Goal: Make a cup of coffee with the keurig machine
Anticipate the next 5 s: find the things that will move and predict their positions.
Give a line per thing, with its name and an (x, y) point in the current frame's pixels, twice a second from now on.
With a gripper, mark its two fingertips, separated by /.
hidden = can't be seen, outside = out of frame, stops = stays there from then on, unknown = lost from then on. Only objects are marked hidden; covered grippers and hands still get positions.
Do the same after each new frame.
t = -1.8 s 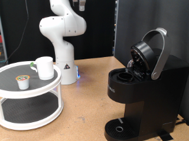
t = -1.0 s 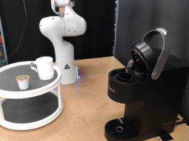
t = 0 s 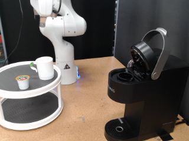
white coffee pod with orange and green top: (23, 82) (23, 82) (23, 82) (23, 82) (23, 82) (23, 82) (23, 82) (23, 82) (23, 82) (21, 78) (21, 70)
white robot gripper: (42, 27)/(37, 20) (31, 32)/(30, 26) (26, 36)/(26, 29) (22, 43)/(23, 35) (22, 58)/(22, 50) (23, 70)/(24, 61) (24, 79)/(25, 70) (24, 84)/(25, 76) (24, 84)/(24, 79) (22, 79)/(23, 75) (21, 71)/(22, 67)

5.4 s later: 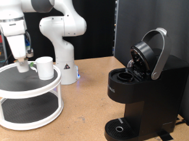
white coffee pod with orange and green top: (22, 65) (47, 65) (56, 64) (76, 60) (88, 58) (101, 56) (111, 54) (115, 54) (118, 58) (121, 64) (122, 68)
white robot gripper: (22, 66)/(22, 62) (47, 65)/(45, 62) (55, 64)/(54, 61) (76, 60)/(74, 57) (89, 58)/(86, 55) (102, 56)/(98, 52) (113, 54)/(108, 50) (117, 54)/(112, 51) (121, 59)/(115, 55) (124, 65)/(118, 61) (126, 69)/(120, 64)

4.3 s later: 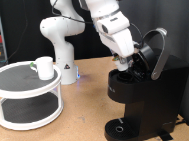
white coffee pod with orange and green top: (121, 63) (122, 66) (123, 70) (124, 74) (125, 76) stops
white robot gripper: (124, 63)/(118, 59) (125, 67)/(119, 63) (127, 72)/(120, 67) (128, 76)/(122, 70) (131, 81)/(119, 71) (128, 75)/(117, 66) (124, 69)/(114, 61) (118, 62)/(108, 55) (115, 41)/(106, 37) (123, 30)/(112, 27) (136, 28)/(125, 26)

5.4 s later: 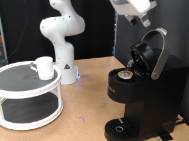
black Keurig lid with silver handle: (150, 55) (150, 55) (150, 55) (150, 55) (148, 54) (146, 55) (139, 58) (135, 63) (133, 68) (133, 70) (133, 71)
white robot gripper: (147, 26)/(134, 24) (165, 23)/(152, 22) (171, 22)/(164, 22) (170, 29)/(166, 29) (165, 30)/(162, 30) (157, 30)/(154, 30) (141, 35)/(138, 34) (127, 44)/(124, 44) (115, 58)/(113, 57) (110, 66)/(108, 65) (111, 62)/(109, 61)

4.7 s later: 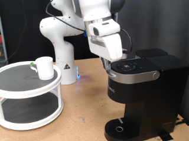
white robot gripper: (108, 70)/(106, 69) (113, 57)/(110, 56) (117, 45)/(115, 44) (104, 44)/(102, 43) (88, 38)/(86, 38) (83, 36)/(81, 35) (78, 33)/(77, 33) (70, 33)/(69, 32) (64, 31)/(63, 30) (53, 25)/(52, 24) (49, 26)/(49, 25)

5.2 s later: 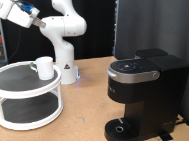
white robot gripper: (45, 26)/(45, 25) (37, 26)/(38, 25) (33, 25)/(34, 24) (33, 31)/(33, 30) (32, 41)/(33, 40) (31, 49)/(32, 48) (31, 56)/(32, 53) (31, 61)/(34, 55) (31, 65)/(36, 58) (35, 70)/(39, 61) (38, 68)/(39, 64)

